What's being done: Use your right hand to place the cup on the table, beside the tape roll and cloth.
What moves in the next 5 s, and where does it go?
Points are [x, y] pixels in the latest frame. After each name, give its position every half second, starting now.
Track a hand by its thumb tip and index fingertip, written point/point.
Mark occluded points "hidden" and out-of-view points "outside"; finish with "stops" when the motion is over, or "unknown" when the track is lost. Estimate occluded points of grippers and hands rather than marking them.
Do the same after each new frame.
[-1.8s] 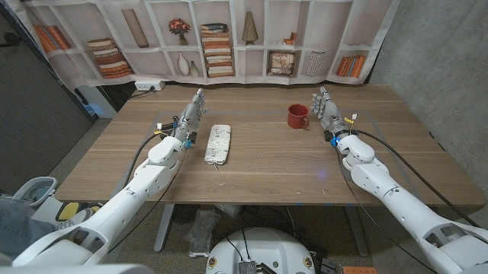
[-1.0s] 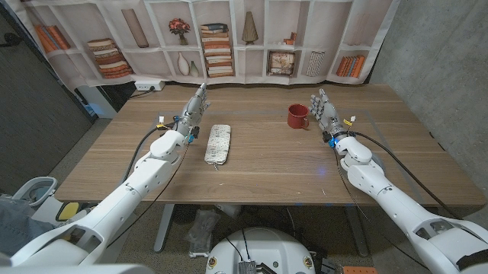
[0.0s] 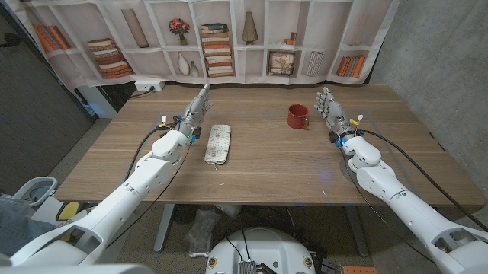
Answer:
right robot hand: [326, 88]/[318, 94] [323, 88]/[318, 94] [320, 90]/[320, 92] [315, 92]/[322, 90] [312, 94]/[325, 88] [311, 97]/[327, 88] [309, 99]/[328, 88] [308, 101]/[329, 87] [308, 102]/[331, 87] [307, 105]/[330, 89] [305, 109]/[328, 91]

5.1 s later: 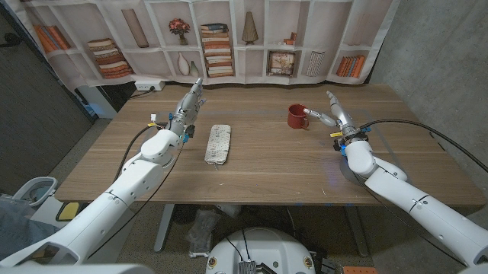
right robot hand: [304, 110]/[328, 92] [301, 112]/[325, 94] [299, 115]/[322, 97] [298, 117]/[321, 99] [296, 118]/[319, 100] [295, 119]/[318, 102] [293, 119]/[316, 103] [292, 119]/[314, 104] [291, 119]/[312, 105] stops

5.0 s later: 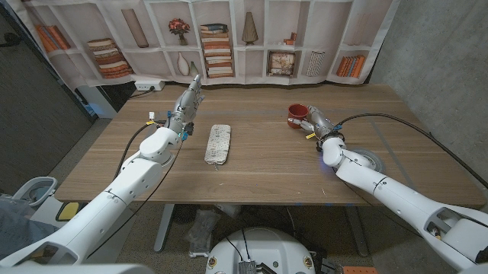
red mug: [298, 116] [297, 116] [297, 116] [299, 115] [299, 115] [299, 115] [300, 114] [300, 112] [300, 110] stops
right robot hand: [288, 119]/[308, 106] [287, 119]/[307, 107] [290, 118]/[307, 108] [293, 117]/[310, 110] [293, 117]/[310, 110] [293, 117]/[310, 109] [293, 115]/[310, 108] [293, 113]/[310, 106] [294, 111]/[310, 105] stops

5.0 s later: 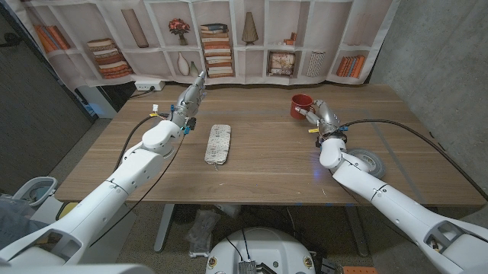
red mug: [302, 107] [304, 106] [306, 106] [305, 106] [304, 107] [304, 107] [304, 108] [306, 109] [308, 111] [310, 112] [312, 114]
right robot hand: [296, 108]/[313, 101] [298, 107]/[316, 100] [299, 107]/[318, 100] [300, 107]/[317, 100] [300, 108]/[317, 100] [300, 109]/[317, 100] [301, 111]/[317, 100] [303, 112]/[319, 102] [305, 114]/[321, 103] [307, 115]/[324, 103] [308, 117]/[325, 105]

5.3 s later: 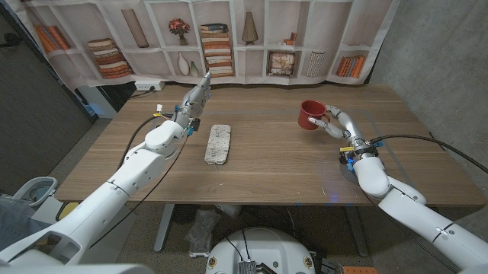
red mug: [312, 115] [312, 117] [313, 120] [313, 123] [316, 126] [318, 130] [321, 134] [323, 138] [322, 141] [321, 144] [319, 147]
left robot hand: [209, 72]/[210, 82] [208, 70]/[209, 80] [210, 67]/[210, 78] [212, 67]/[212, 78] [213, 68]/[212, 79] [214, 68]/[213, 79] [215, 69]/[214, 80] [216, 70]/[215, 81] stops
right robot hand: [309, 119]/[326, 107] [309, 122]/[325, 108] [310, 124]/[326, 110] [310, 127]/[327, 112] [312, 131]/[329, 116] [315, 136]/[332, 120] [318, 140]/[334, 124] [320, 144]/[337, 127] [320, 148]/[336, 130] [318, 150]/[334, 131] [316, 154]/[332, 135]

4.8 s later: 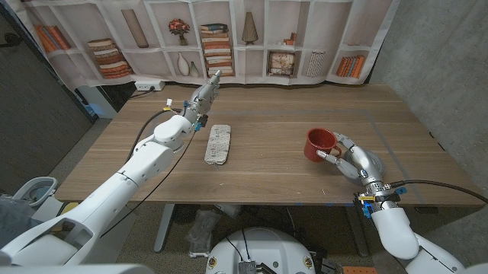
red mug: [320, 145] [317, 148] [315, 151] [316, 155] [315, 159] [314, 162] stops
right robot hand: [317, 152]/[333, 133] [314, 156]/[330, 137] [312, 159]/[328, 140] [313, 163]/[329, 143] [311, 167]/[327, 146] [309, 170]/[326, 150] [309, 172]/[326, 152] [309, 174]/[327, 155] stops

